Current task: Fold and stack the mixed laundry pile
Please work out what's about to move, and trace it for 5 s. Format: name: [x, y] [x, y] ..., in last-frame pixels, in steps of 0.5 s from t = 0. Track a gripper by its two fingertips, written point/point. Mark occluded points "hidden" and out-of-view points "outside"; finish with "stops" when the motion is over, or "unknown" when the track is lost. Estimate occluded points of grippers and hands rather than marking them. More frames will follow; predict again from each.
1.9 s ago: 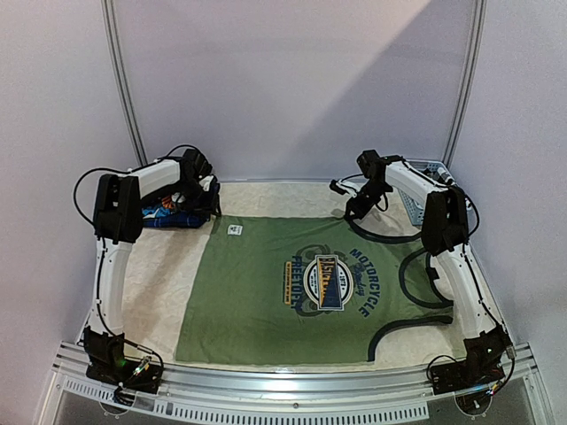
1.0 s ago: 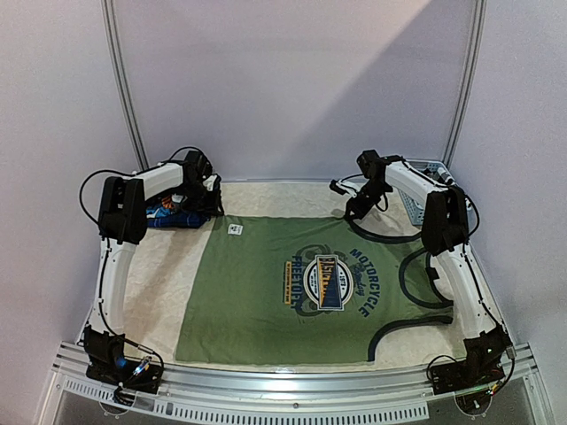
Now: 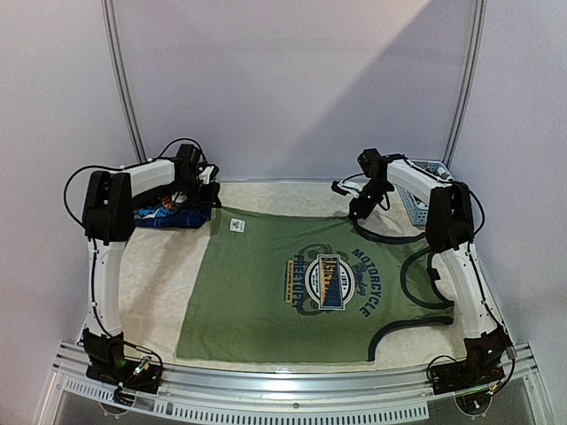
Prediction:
green tank top with navy trim: [307, 288] [307, 287] [307, 287] [307, 290] [307, 290] [307, 293] [308, 297] stops
robot's left gripper: [220, 206]/[220, 206] [217, 200]/[217, 200] [213, 207]/[213, 207] [211, 213]/[211, 213] [209, 209]/[209, 209] [207, 216]/[207, 216] [206, 230]/[206, 230] [204, 240]/[204, 240] [203, 244]/[203, 244] [201, 245]/[201, 245] [202, 252]/[202, 252]
robot's right gripper: [352, 218]/[353, 217] [356, 212]/[357, 211] [357, 222]/[357, 221] [361, 230]/[361, 229] [361, 232]/[362, 231] [362, 243]/[362, 241] [363, 251]/[363, 249] [363, 259]/[363, 257] [362, 261]/[362, 260] [364, 265]/[364, 264] [364, 272]/[364, 270]

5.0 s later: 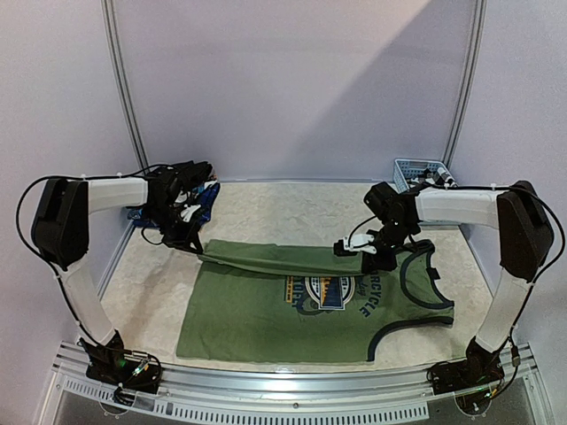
robot's left gripper: [202, 252]/[202, 252] [200, 263]/[203, 263] [206, 234]/[212, 234] [222, 251]/[227, 251] [219, 255]/[223, 255] [218, 255]/[221, 255] [207, 259]/[212, 259] [218, 205]/[227, 211] [216, 312]/[216, 324] [190, 335]/[186, 348] [179, 328]/[176, 341]
robot's right gripper: [364, 272]/[364, 270] [366, 282]/[365, 276] [369, 260]/[368, 252] [394, 238]/[396, 233] [421, 242]/[423, 240] [425, 244]/[427, 242] [418, 239]/[420, 237] [417, 206]/[423, 196] [381, 313]/[377, 300] [378, 366]/[369, 352] [369, 362]/[363, 350]

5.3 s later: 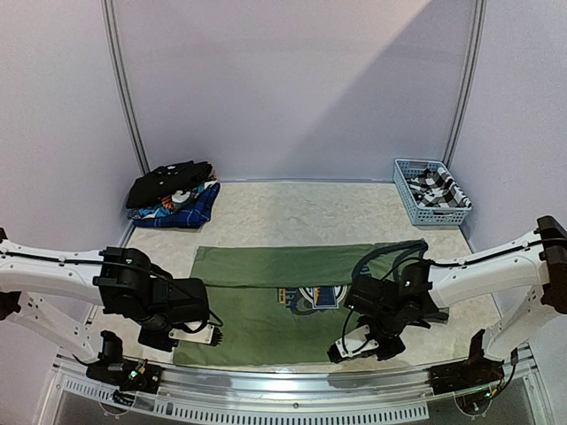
green tank top with navy trim: [303, 303] [303, 303] [303, 303] [303, 303] [303, 303] [306, 298] [310, 291] [311, 288] [313, 285] stops
robot's left gripper: [176, 328]/[173, 340] [176, 342]/[172, 353] [185, 354]/[179, 365] [182, 362]/[177, 371] [180, 362]/[180, 362] [181, 344]/[181, 344] [181, 320]/[181, 320] [193, 305]/[193, 305] [193, 294]/[193, 294] [196, 291]/[196, 291] [195, 288]/[195, 288]
robot's right gripper: [366, 356]/[364, 353] [365, 354]/[364, 353] [365, 354]/[364, 353] [365, 354]/[364, 353] [365, 353]/[364, 352] [368, 342]/[367, 341] [365, 315]/[365, 314] [360, 296]/[360, 295] [361, 291]/[361, 290] [361, 286]/[361, 285] [362, 286]/[362, 285]

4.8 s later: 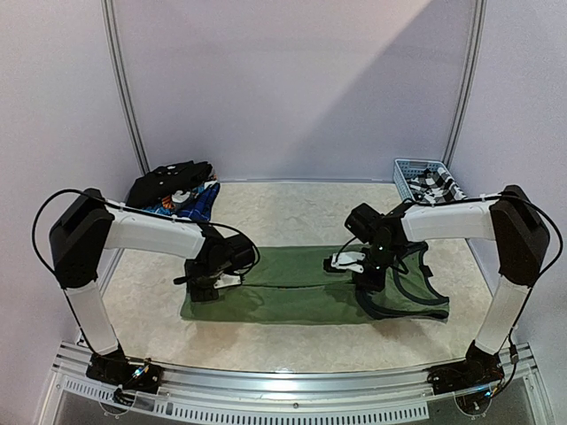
robot's left gripper: [195, 289]/[195, 289] [194, 281]/[195, 286] [199, 254]/[201, 262] [240, 267]/[244, 275] [234, 294]/[237, 301] [226, 297]/[229, 303] [222, 299]/[226, 305] [215, 296]/[218, 302] [211, 294]/[214, 300] [212, 264]/[216, 272] [222, 278]/[226, 284]
robot's right gripper: [361, 287]/[361, 286] [362, 287]/[363, 285] [382, 257]/[386, 246] [442, 303]/[444, 294] [446, 320]/[445, 310] [447, 326]/[445, 315] [445, 316]/[444, 309] [448, 292]/[448, 292] [448, 303]/[448, 302] [450, 273]/[453, 266] [420, 267]/[423, 263]

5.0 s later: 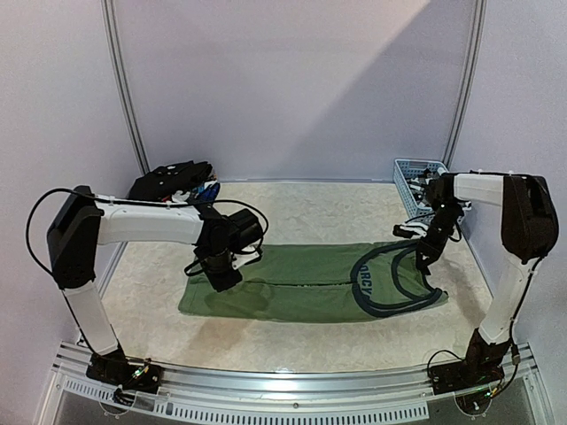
green tank top with navy trim: [310, 282] [310, 282] [309, 281] [307, 276] [305, 273] [304, 274] [299, 273] [291, 270] [291, 271] [291, 272] [286, 272]
robot's left gripper: [221, 280]/[225, 286] [209, 288]/[213, 293] [200, 291]/[203, 295] [192, 290]/[195, 296] [209, 305]/[213, 316] [210, 317]/[210, 320] [207, 323]/[208, 325] [207, 327]/[208, 330] [214, 333]/[216, 335] [217, 333]/[218, 335] [225, 332]/[226, 334]
robot's right gripper: [418, 268]/[421, 263] [410, 264]/[412, 260] [409, 261]/[411, 257] [404, 249]/[407, 244] [402, 225]/[408, 217] [364, 244]/[369, 236] [357, 251]/[362, 243] [345, 238]/[348, 229] [349, 233]/[353, 221] [331, 224]/[333, 221] [324, 224]/[325, 220]

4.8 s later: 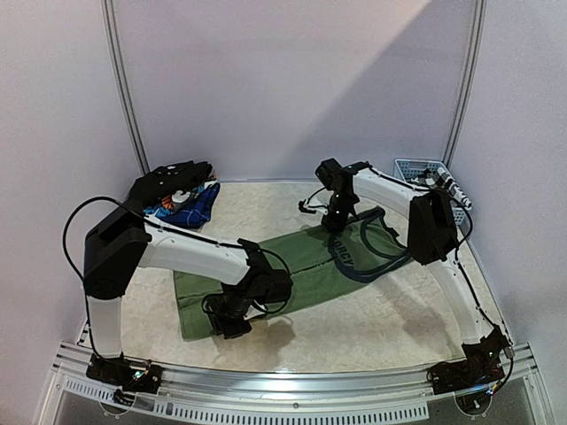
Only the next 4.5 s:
green tank top with navy trim: [291, 272] [279, 271] [275, 273] [288, 277] stops
robot's left gripper: [217, 334]/[218, 336] [241, 333]/[242, 335] [281, 335]/[282, 337] [307, 345]/[310, 349] [323, 303]/[329, 311] [270, 175]/[279, 172] [284, 209]/[292, 205] [289, 205]/[297, 201] [296, 202]/[296, 202] [286, 204]/[286, 204]
robot's right gripper: [330, 231]/[331, 228] [308, 214]/[309, 210] [282, 218]/[282, 212] [325, 186]/[329, 170] [368, 195]/[380, 183] [373, 204]/[388, 201] [369, 217]/[383, 216] [368, 227]/[381, 227] stops

